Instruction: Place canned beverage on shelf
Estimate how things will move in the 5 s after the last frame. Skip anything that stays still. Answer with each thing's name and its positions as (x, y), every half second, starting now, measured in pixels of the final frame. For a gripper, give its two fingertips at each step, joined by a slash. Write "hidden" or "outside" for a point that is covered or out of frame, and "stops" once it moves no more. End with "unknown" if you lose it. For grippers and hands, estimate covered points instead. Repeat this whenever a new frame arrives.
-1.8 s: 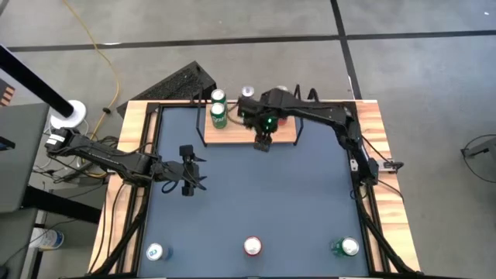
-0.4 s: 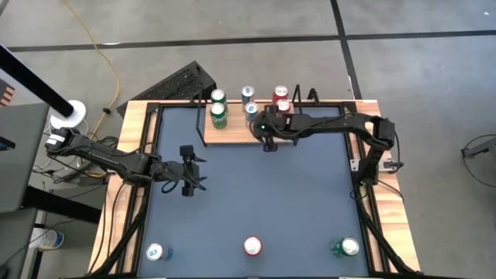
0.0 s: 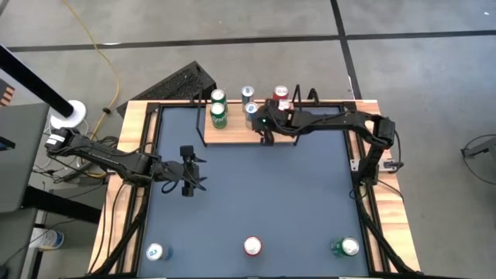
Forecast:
robot's right gripper: (260, 120)/(260, 120) (261, 114)/(261, 114) (256, 119)/(256, 119) (254, 127)/(254, 127) (242, 123)/(242, 123) (237, 116)/(237, 116) (248, 120)/(248, 120) (245, 115)/(245, 115) (251, 114)/(251, 114) (266, 140)/(266, 140) (280, 202)/(280, 202)

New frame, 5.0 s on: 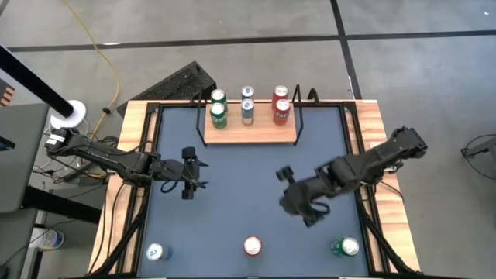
robot's left gripper: (209, 167)/(209, 182) (210, 166)/(210, 182) (207, 180)/(205, 196) (182, 228)/(171, 245) (171, 255)/(158, 272) (173, 259)/(161, 275) (174, 253)/(163, 270) (170, 252)/(159, 269) (168, 248)/(158, 266) (164, 243)/(157, 261) (162, 241)/(156, 259)
robot's right gripper: (280, 202)/(280, 202) (279, 217)/(279, 217) (259, 216)/(259, 216) (256, 216)/(256, 216) (258, 216)/(258, 216) (259, 216)/(259, 216) stops

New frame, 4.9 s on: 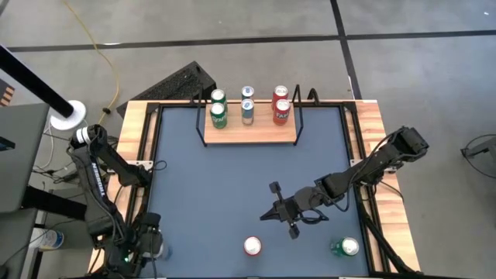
blue and silver slim can: (159, 252) (159, 251) (162, 248) (180, 229) (201, 193) (219, 164) (229, 146) (231, 150) (231, 156) stops
robot's left gripper: (163, 242)/(156, 260) (162, 243)/(156, 258) (165, 241)/(159, 256) (182, 226)/(176, 240) (205, 191)/(201, 204) (219, 153)/(218, 166) (232, 132)/(232, 144) (230, 139)/(230, 151) (232, 145)/(231, 158) stops
robot's right gripper: (261, 219)/(261, 219) (261, 219)/(261, 219) (261, 219)/(261, 219) (260, 218)/(260, 218) (252, 198)/(252, 198) (248, 176)/(248, 176) (250, 159)/(250, 159) (241, 159)/(241, 146) (235, 161)/(236, 144) (230, 164)/(229, 148) (230, 162)/(229, 149)

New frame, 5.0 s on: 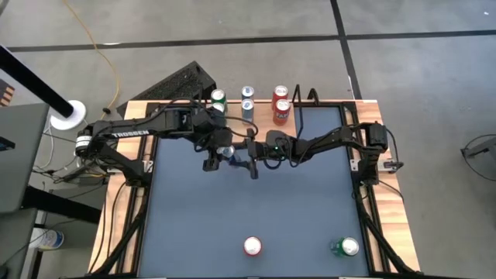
blue and silver slim can: (230, 156) (229, 154) (228, 152) (227, 150) (235, 140) (241, 134) (244, 130) (244, 128) stops
robot's left gripper: (231, 146)/(230, 158) (231, 142)/(229, 155) (224, 136)/(224, 150) (223, 141)/(222, 154) (220, 123)/(222, 140) (201, 144)/(201, 160) (201, 180)/(196, 196) (200, 183)/(195, 199) stops
robot's right gripper: (230, 162)/(229, 149) (230, 159)/(229, 151) (229, 154)/(229, 145) (231, 155)/(230, 146) (233, 151)/(233, 143) (239, 137)/(241, 129) (242, 134)/(246, 126) (239, 133)/(244, 126) (243, 127)/(247, 121) stops

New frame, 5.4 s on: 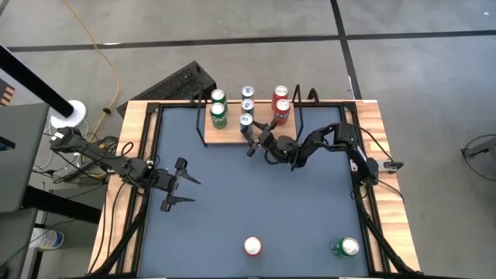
robot's right gripper: (242, 131)/(250, 121) (243, 130)/(251, 121) (243, 132)/(252, 120) (243, 134)/(253, 121) (243, 136)/(253, 123) (247, 140)/(257, 126) (245, 138)/(256, 125) (243, 120)/(257, 109) (243, 119)/(256, 110) (237, 124)/(251, 114) (238, 124)/(251, 116)

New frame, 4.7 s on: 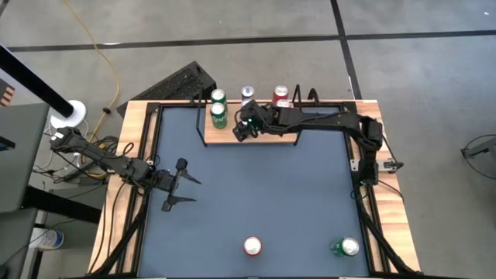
robot's right gripper: (237, 124)/(251, 115) (239, 124)/(251, 116) (241, 125)/(251, 117) (244, 124)/(251, 119) (243, 128)/(251, 122) (243, 130)/(252, 122) (243, 130)/(253, 121) (247, 125)/(258, 115) (248, 135)/(257, 123) (257, 192)/(262, 174) (270, 238)/(270, 219)

